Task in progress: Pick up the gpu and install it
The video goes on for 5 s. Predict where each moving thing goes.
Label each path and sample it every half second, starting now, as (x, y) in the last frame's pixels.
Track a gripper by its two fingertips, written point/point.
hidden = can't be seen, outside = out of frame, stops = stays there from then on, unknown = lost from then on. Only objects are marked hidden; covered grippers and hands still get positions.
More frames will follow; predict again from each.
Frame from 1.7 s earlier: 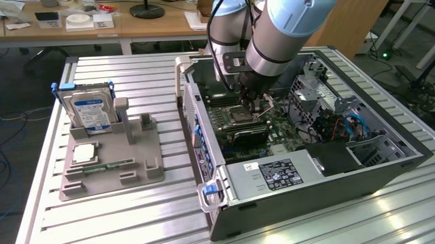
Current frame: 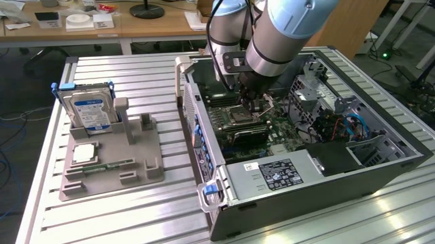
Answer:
gripper: (241, 102)/(241, 102) (241, 101)/(241, 102) (241, 101)/(241, 101) (241, 101)/(241, 101) (240, 101)/(240, 102) (237, 103)/(237, 103) (235, 103)/(235, 104) (230, 105)/(230, 105) (229, 108)/(229, 108) (223, 110)/(223, 110) (221, 112)/(222, 112)

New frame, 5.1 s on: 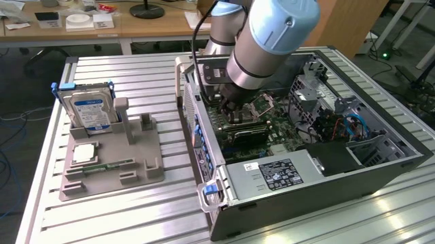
gripper: (221, 112)/(221, 112) (220, 113)/(220, 114) (221, 117)/(222, 118) (222, 114)/(222, 114) (224, 119)/(224, 119) (225, 123)/(225, 124) (226, 126)/(226, 126) (223, 127)/(223, 127) (219, 127)/(219, 128) (217, 129)/(217, 129) (215, 130)/(216, 131)

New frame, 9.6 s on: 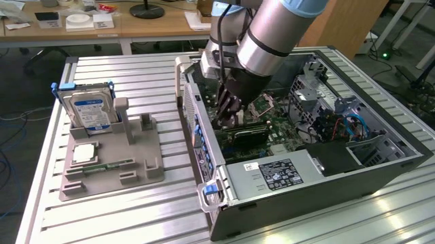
gripper: (216, 128)/(216, 129) (215, 127)/(215, 128) (214, 126)/(214, 127) (213, 126)/(213, 127) (213, 127)/(213, 127) (212, 128)/(212, 128) (214, 129)/(214, 129) (218, 128)/(218, 129) (223, 129)/(223, 129) (228, 129)/(228, 129) (229, 130)/(229, 130)

